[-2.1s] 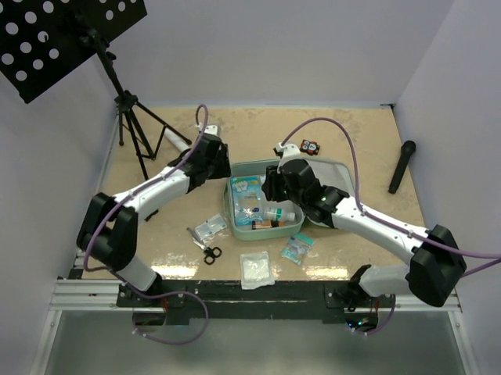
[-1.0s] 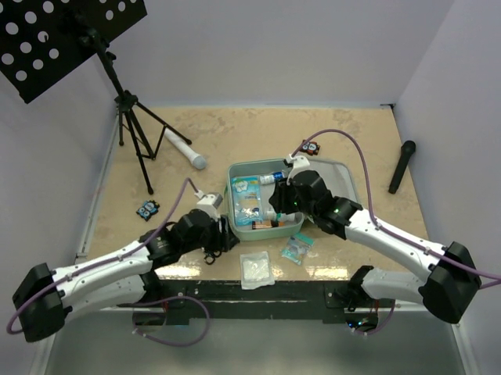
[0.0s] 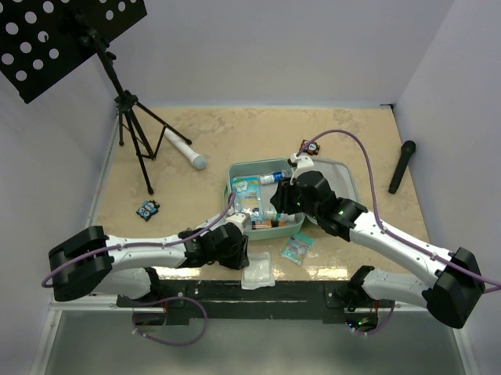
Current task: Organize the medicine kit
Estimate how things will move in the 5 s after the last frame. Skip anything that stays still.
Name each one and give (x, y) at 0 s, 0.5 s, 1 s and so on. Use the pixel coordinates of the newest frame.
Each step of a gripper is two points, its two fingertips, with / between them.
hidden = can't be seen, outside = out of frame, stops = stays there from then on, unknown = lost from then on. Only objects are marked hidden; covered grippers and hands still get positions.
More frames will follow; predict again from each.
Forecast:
white gauze packet: (257, 270) (256, 270) (258, 252) (262, 214) (267, 191) (272, 192) stops
robot's left gripper: (242, 261)/(248, 263) (247, 261)/(247, 261) (250, 242)/(250, 242) (245, 206)/(245, 206) (254, 177)/(254, 177) (263, 180)/(263, 180) (265, 188)/(265, 188) (261, 190)/(264, 191) (267, 178)/(273, 179) (270, 190)/(272, 190) (264, 185)/(269, 185)
robot's right gripper: (271, 200)/(280, 198) (272, 200)/(280, 198) (270, 193)/(278, 192) (274, 186)/(283, 184) stops

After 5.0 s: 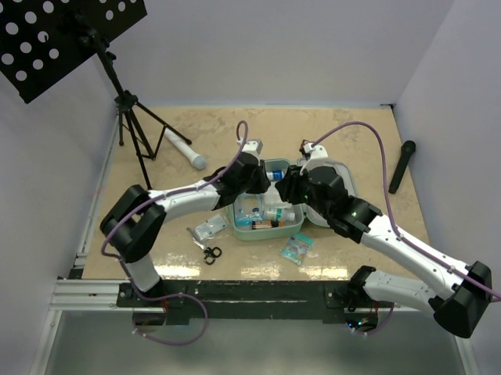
small teal zip bag: (297, 248) (297, 248) (297, 248) (297, 248) (297, 248) (302, 248) hidden hidden hidden hidden (301, 235)
robot's left gripper: (264, 183)/(269, 183) (276, 216)/(282, 218) (273, 238)/(281, 243) (280, 235)/(297, 247) (288, 243)/(304, 259) (290, 246)/(307, 262) (286, 239)/(305, 255) (290, 240)/(310, 254) (292, 242)/(307, 252) (286, 246)/(298, 256) (298, 236)/(309, 245)
robot's right gripper: (276, 184)/(285, 182) (280, 182)/(289, 180) (281, 189)/(290, 188) (287, 185)/(297, 185) (296, 176)/(306, 176) (302, 173)/(312, 174) (304, 172)/(314, 173) (305, 172)/(315, 173) (304, 172)/(314, 173) (304, 172)/(314, 173) (305, 167)/(315, 168)

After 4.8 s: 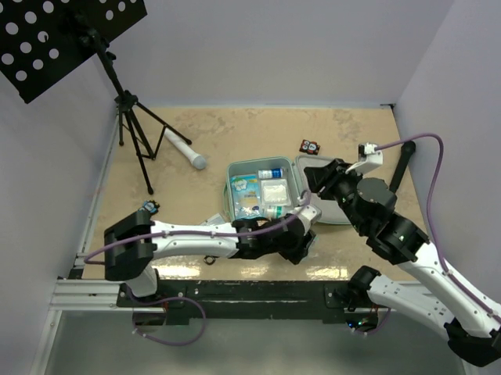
small teal zip bag: (305, 245) (293, 215) hidden hidden hidden (272, 191) stops
robot's left gripper: (295, 242)/(306, 252) (285, 213)/(297, 221) (257, 190)/(272, 194) (254, 185)/(269, 186) (255, 187)/(269, 187) (265, 191)/(279, 191) (265, 192)/(284, 192) (260, 181)/(281, 180) (225, 177)/(246, 175) (217, 196)/(234, 195) (228, 194)/(231, 194)
robot's right gripper: (305, 168)/(315, 169) (303, 167)/(314, 168) (291, 167)/(301, 168) (286, 165)/(297, 166) (285, 165)/(296, 165) (287, 166)/(298, 166) (288, 167)/(299, 167) (290, 166)/(301, 166) (290, 167)/(301, 167) (292, 166)/(303, 167) (293, 169)/(304, 170)

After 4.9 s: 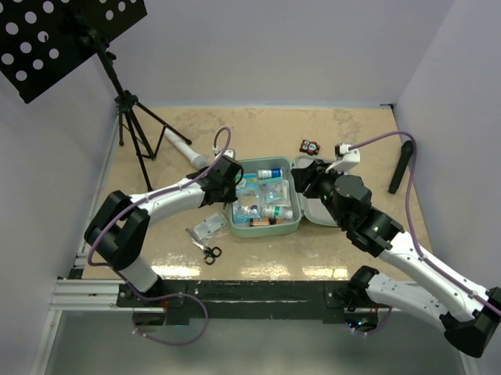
white gauze packet: (274, 192) (272, 196) (262, 182) (260, 174) (261, 169) stops
small teal zip bag: (272, 191) (270, 195) (261, 180) (258, 172) (259, 167) stops
mint green medicine case: (288, 195) (285, 200) (277, 184) (274, 175) (276, 170) stops
robot's left gripper: (226, 195)/(231, 195) (224, 191)/(224, 191) (215, 181)/(216, 181) (213, 175)/(214, 175) (216, 169)/(216, 169) (216, 168)/(217, 168) (210, 160)/(223, 157) (188, 187)/(201, 183) (178, 188)/(191, 183) (176, 195)/(189, 190) (176, 198)/(189, 192)
robot's right gripper: (293, 169)/(303, 170) (294, 171)/(305, 172) (291, 174)/(302, 174) (288, 191)/(299, 192) (282, 206)/(293, 208) (269, 213)/(280, 213) (263, 212)/(274, 212) (244, 226)/(254, 221) (208, 243)/(217, 235) (209, 255)/(215, 248) (211, 255)/(216, 249)

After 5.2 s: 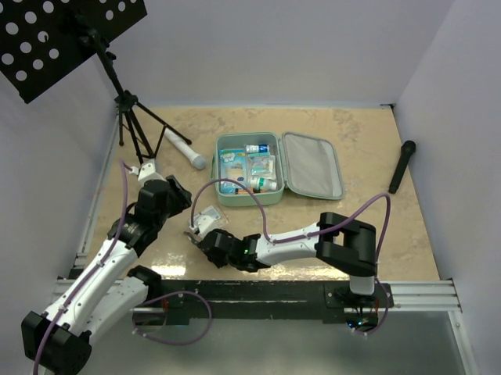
black-handled scissors: (204, 249) (204, 249) (204, 247) (206, 243) (206, 242) (206, 241) (206, 240) (217, 245) (223, 248) stops
robot's left gripper: (176, 199)/(189, 193) (176, 200)/(189, 194) (176, 201)/(189, 196) (177, 203)/(189, 197) (178, 202)/(190, 197) (172, 197)/(185, 191) (171, 198)/(183, 192) (172, 202)/(185, 196) (180, 208)/(192, 203) (183, 213)/(194, 208) (191, 221)/(201, 217)
robot's right gripper: (212, 254)/(218, 247) (212, 252)/(216, 247) (212, 252)/(217, 246) (214, 249)/(214, 249) (220, 250)/(227, 241) (213, 238)/(222, 229) (209, 235)/(217, 227) (221, 242)/(228, 236) (227, 244)/(236, 236) (231, 248)/(240, 237) (227, 249)/(235, 243)

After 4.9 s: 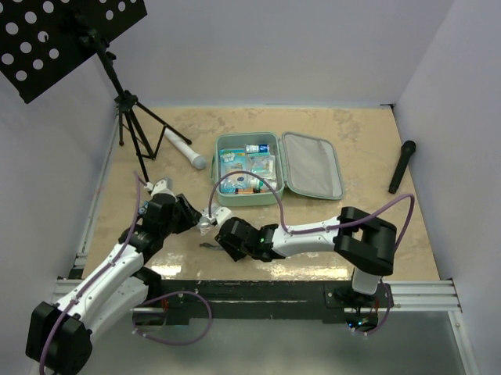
black-handled scissors: (224, 248) (218, 246) (221, 248) (228, 251) (230, 251) (235, 252) (239, 252) stops
robot's left gripper: (190, 218)/(200, 214) (192, 220)/(201, 216) (192, 219)/(201, 215) (192, 221)/(201, 218) (211, 239)/(217, 238) (215, 248)/(216, 248) (219, 245)/(219, 245) (218, 233)/(219, 233) (203, 222)/(207, 221) (193, 223)/(197, 220) (192, 224)/(196, 222)
robot's right gripper: (229, 249)/(236, 242) (224, 247)/(230, 243) (230, 248)/(235, 245) (236, 251)/(244, 245) (238, 252)/(246, 246) (241, 254)/(250, 248) (245, 256)/(254, 249) (238, 245)/(248, 239) (225, 241)/(234, 234) (219, 240)/(227, 233) (223, 237)/(224, 236)

